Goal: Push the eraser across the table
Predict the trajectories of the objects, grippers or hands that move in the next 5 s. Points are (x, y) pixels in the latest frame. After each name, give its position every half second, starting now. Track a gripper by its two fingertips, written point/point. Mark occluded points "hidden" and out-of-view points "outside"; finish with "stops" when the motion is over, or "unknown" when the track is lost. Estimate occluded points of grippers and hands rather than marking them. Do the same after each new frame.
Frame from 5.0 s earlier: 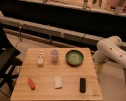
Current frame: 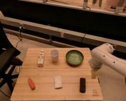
robot's right gripper: (93, 78)/(90, 64) (92, 78)/(89, 65) (91, 79)/(88, 66) (90, 80)/(87, 66) (89, 81)/(87, 67) (89, 81)/(87, 67) (89, 81)/(87, 68) (88, 81)/(87, 68) (88, 82)/(87, 68) stops

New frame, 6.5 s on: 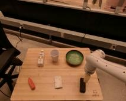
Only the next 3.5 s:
black eraser: (83, 85) (82, 85) (82, 85) (81, 85) (81, 85) (81, 85) stops
robot's right gripper: (86, 80)/(87, 71) (88, 78)/(88, 77) (90, 80)/(90, 80) (89, 83)/(89, 83) (89, 84)/(89, 83) (86, 84)/(86, 83) (86, 83)/(86, 82) (84, 83)/(84, 82)

